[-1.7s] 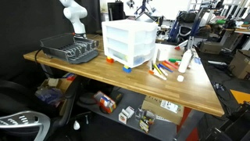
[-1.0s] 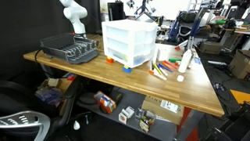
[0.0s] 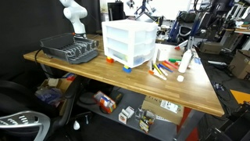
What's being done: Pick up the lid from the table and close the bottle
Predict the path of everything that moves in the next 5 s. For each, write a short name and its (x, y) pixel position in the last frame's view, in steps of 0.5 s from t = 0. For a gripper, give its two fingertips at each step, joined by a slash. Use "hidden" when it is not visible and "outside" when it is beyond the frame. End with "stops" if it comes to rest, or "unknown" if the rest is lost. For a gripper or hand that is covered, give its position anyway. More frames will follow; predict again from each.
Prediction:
black two-finger gripper: (201, 34)/(213, 37) (194, 44)/(206, 47) (188, 54)/(199, 57) (183, 65)/(195, 64) (180, 69)/(192, 68) (178, 73)/(190, 71) (176, 76)/(188, 74) (175, 76)/(187, 74) stops

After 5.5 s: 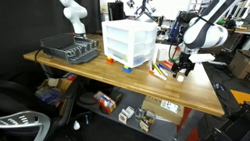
black two-finger gripper: (174, 77)/(186, 76) (176, 77)/(184, 76) (177, 78)/(183, 77) (177, 77)/(182, 76) (176, 74)/(182, 73) (177, 69)/(185, 69) (177, 70)/(189, 68) (174, 73)/(185, 71) (172, 75)/(182, 73) (172, 76)/(180, 74) (173, 76)/(178, 75)

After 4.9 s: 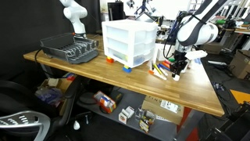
small white bottle lid: (176, 78) (176, 76) (180, 68) (184, 59) (189, 51) (195, 47) (197, 45) (198, 45) (196, 44) (192, 45) (191, 47)
black two-finger gripper: (173, 76)/(178, 75) (173, 75)/(178, 74) (177, 67)/(182, 66) (181, 58)/(186, 57) (185, 49)/(191, 49) (192, 45)/(197, 45) (194, 44)/(199, 43) (194, 43)/(199, 43) (193, 43)/(198, 42) (189, 44)/(194, 43) (188, 45)/(193, 45)

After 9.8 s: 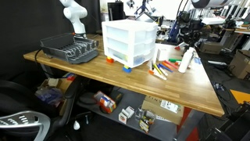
black two-finger gripper: (187, 49)/(193, 49) (187, 49)/(192, 49) (187, 49)/(192, 49) (187, 49)/(192, 49) (186, 49)/(192, 49) (184, 57)/(194, 56) (184, 57)/(194, 56) (183, 56)/(194, 55) (184, 48)/(195, 48) (185, 40)/(196, 40) (186, 38)/(197, 38)

